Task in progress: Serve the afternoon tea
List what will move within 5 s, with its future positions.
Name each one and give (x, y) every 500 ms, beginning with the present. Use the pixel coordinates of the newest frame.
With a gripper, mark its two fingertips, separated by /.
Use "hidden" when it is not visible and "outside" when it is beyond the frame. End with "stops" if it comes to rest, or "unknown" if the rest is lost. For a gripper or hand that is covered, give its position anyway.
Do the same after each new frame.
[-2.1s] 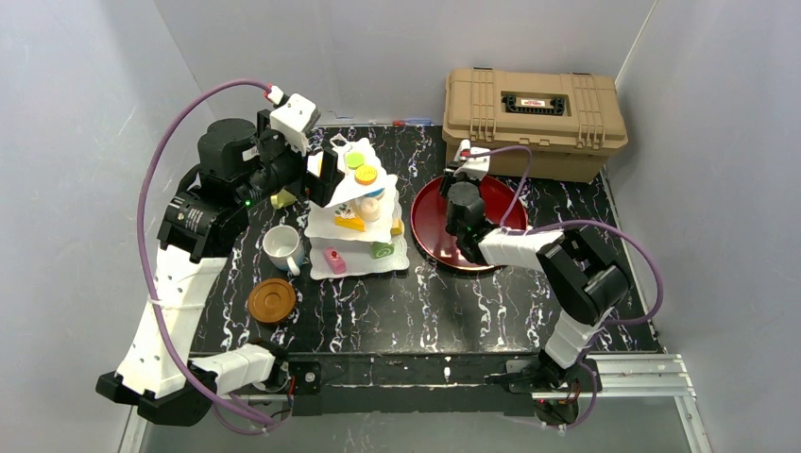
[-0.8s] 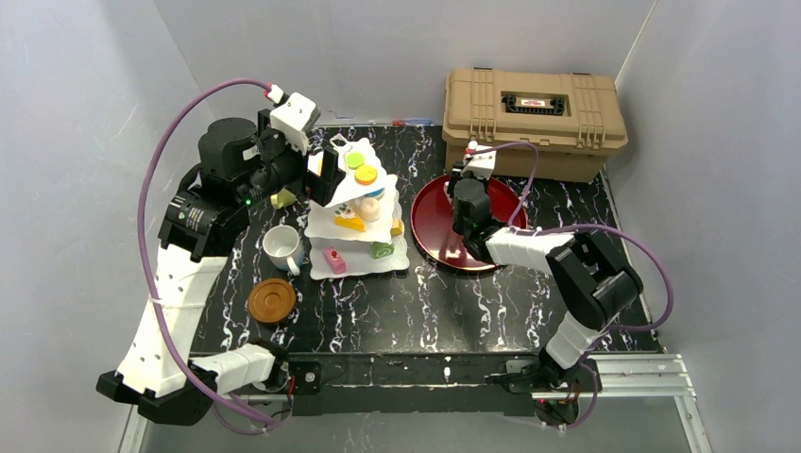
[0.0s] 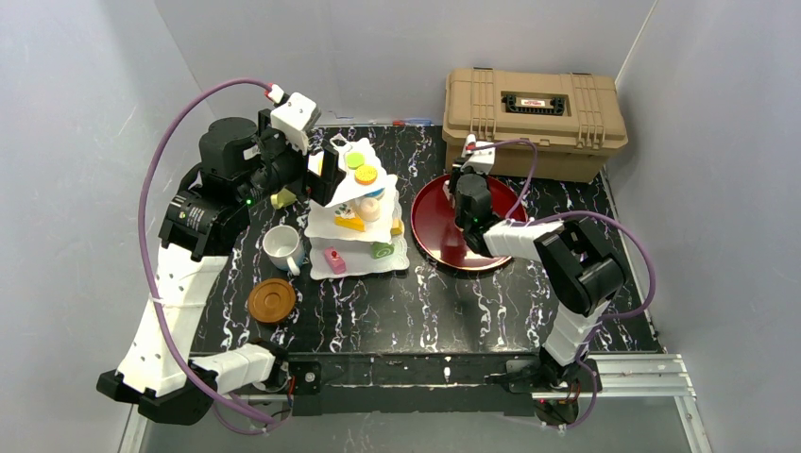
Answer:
metal tongs: (459, 170) (458, 171) (456, 200) (414, 250) (380, 253) (357, 242) (355, 240) (358, 239) (360, 239) (364, 245) (412, 227)
small cream cake slice: (451, 191) (449, 193) (438, 221) (404, 274) (374, 271) (355, 261) (352, 259) (354, 257) stops
robot's right gripper: (459, 163)/(469, 165) (457, 165)/(468, 165) (452, 192)/(464, 191) (410, 244)/(421, 239) (368, 244)/(379, 239) (350, 238)/(361, 233) (350, 237)/(362, 231) (353, 235)/(366, 229) (356, 235)/(369, 229) (348, 247)/(368, 237) (399, 223)/(412, 218)

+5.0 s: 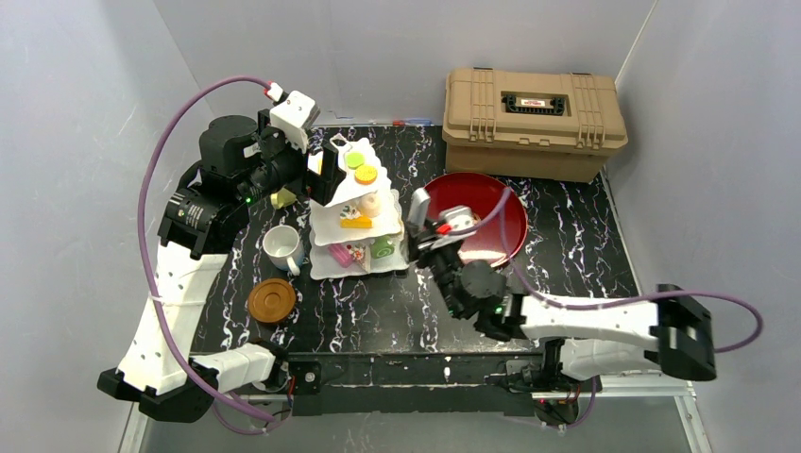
round red tray: (468, 222) (468, 222) (468, 222) (468, 222) (468, 222) (468, 222) (480, 226) (501, 234) stops
metal tongs: (416, 225) (475, 201) (474, 225) (473, 229) (473, 229) (473, 229) (482, 232) (499, 237) stops
robot's left gripper: (305, 149)/(345, 172) (305, 149)/(345, 172) (305, 151)/(345, 174) (304, 151)/(344, 174) (304, 151)/(344, 174) (304, 151)/(344, 174) (304, 151)/(344, 174) (302, 150)/(343, 171) (240, 126)/(286, 135) (245, 150)/(287, 158) (246, 151)/(287, 159)
robot's right gripper: (407, 219)/(421, 215) (472, 171)/(485, 169) (459, 207)/(470, 205) (455, 208)/(481, 202) (428, 196)/(446, 191) (405, 188)/(413, 186) (425, 200)/(426, 200) (440, 192)/(456, 187) (387, 97)/(420, 82) (325, 155)/(345, 137) (335, 146)/(335, 146)

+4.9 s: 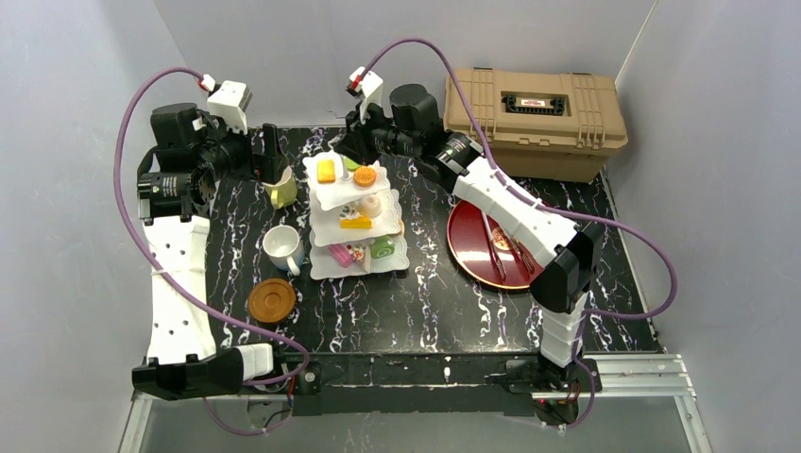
white three-tier dessert stand: (357, 215) (359, 206) (374, 189) (384, 179) stops
small cream cake slice: (359, 254) (360, 248) (374, 231) (384, 221) stops
round wooden coaster: (272, 300) (272, 300) (272, 300) (272, 300) (272, 300) (272, 300) (272, 300) (274, 300) (291, 302) (317, 308) (334, 314)
robot's left gripper: (246, 151)/(287, 159) (246, 151)/(288, 160) (247, 152)/(289, 161) (250, 156)/(291, 166) (247, 167)/(287, 176) (177, 188)/(217, 197) (227, 282)/(247, 310) (247, 300)/(254, 333) (267, 294)/(271, 323) (299, 297)/(298, 325) (307, 284)/(309, 312)
robot's right gripper: (334, 148)/(336, 146) (344, 137)/(344, 137) (371, 112)/(371, 112) (372, 109)/(377, 104) (362, 104)/(396, 80) (326, 265)/(350, 229) (341, 305)/(360, 273) (351, 296)/(373, 268) (363, 293)/(386, 267) (363, 296)/(387, 270) (358, 317)/(378, 290)

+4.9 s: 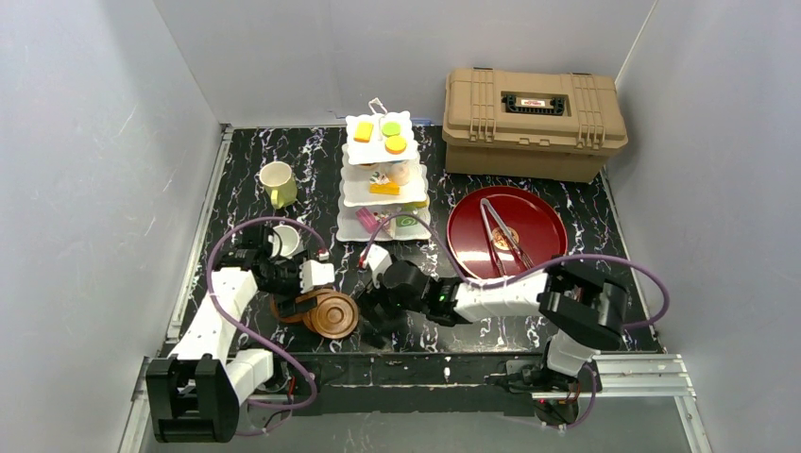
round wooden coaster: (334, 314) (332, 313) (333, 312) (354, 305) (381, 300) (393, 298) hidden (412, 283) stops
round wooden coaster: (322, 310) (324, 312) (328, 313) (329, 304) (339, 292) (345, 284) stops
robot's left gripper: (306, 281)/(308, 309) (307, 288)/(307, 317) (307, 296)/(304, 325) (312, 287)/(310, 317) (324, 283)/(321, 312) (332, 267)/(328, 294) (302, 233)/(311, 262) (282, 216)/(299, 239) (260, 225)/(278, 237) (260, 231)/(270, 235) (273, 237)/(274, 237)
robot's right gripper: (360, 311)/(381, 285) (348, 323)/(367, 295) (340, 312)/(360, 285) (365, 303)/(386, 279) (415, 289)/(439, 269) (414, 282)/(437, 265) (359, 312)/(374, 288) (390, 301)/(407, 281) (394, 289)/(417, 266) (395, 282)/(421, 262) (380, 285)/(405, 264)

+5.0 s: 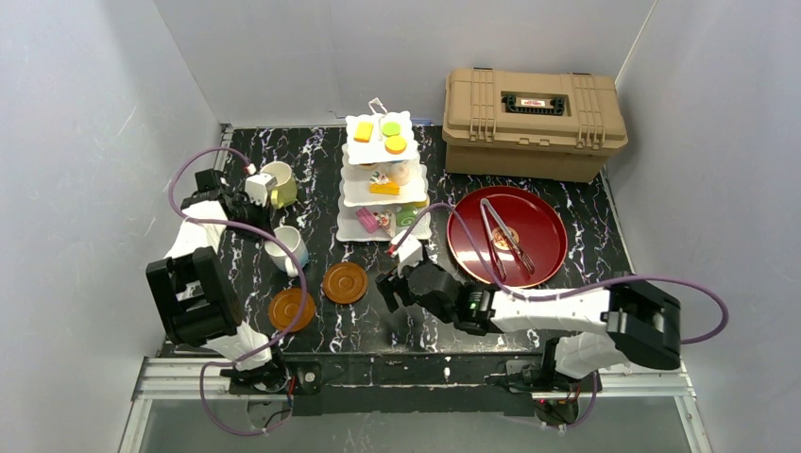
blue and white mug: (287, 249) (293, 247) (297, 247) (298, 248) (339, 254) (391, 246) (412, 259) (414, 264) stops
robot's left gripper: (274, 237)/(275, 237) (271, 235)/(273, 235) (279, 242)/(280, 242) (281, 241)/(282, 241) (271, 225)/(306, 224) (272, 216)/(307, 218) (273, 217)/(307, 220) (273, 216)/(306, 219) (264, 191)/(299, 195) (255, 174)/(287, 172) (244, 182)/(271, 180)
robot's right gripper: (377, 285)/(402, 265) (318, 274)/(342, 252) (302, 269)/(320, 249) (313, 265)/(315, 262) (349, 270)/(352, 266) (404, 262)/(409, 258) (424, 278)/(429, 275) (422, 282)/(427, 279) (416, 288)/(430, 278) (406, 270)/(439, 253) (393, 257)/(424, 240)

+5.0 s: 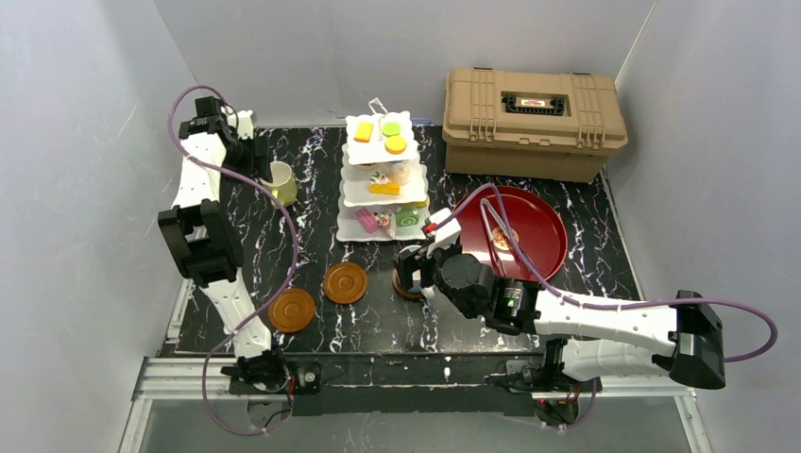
light green mug: (279, 185) (286, 200) (292, 221) (295, 242) (296, 243) (297, 241) (297, 241) (299, 242) (303, 245) (308, 247) (309, 255)
robot's left gripper: (245, 182)/(271, 181) (259, 182)/(266, 181) (270, 205)/(272, 204) (276, 243)/(278, 242) (272, 242)/(290, 235) (268, 202)/(294, 209) (282, 223)/(293, 233) (289, 233)/(290, 234) (285, 236)/(287, 237) (293, 241)/(295, 241) (291, 242)/(294, 242)
robot's right gripper: (393, 257)/(424, 240) (389, 259)/(419, 242) (364, 260)/(395, 241) (352, 265)/(382, 244) (356, 268)/(387, 247) (357, 267)/(388, 247) (358, 265)/(389, 245) (356, 267)/(387, 246) (329, 267)/(358, 243) (314, 279)/(338, 253) (318, 268)/(322, 263)

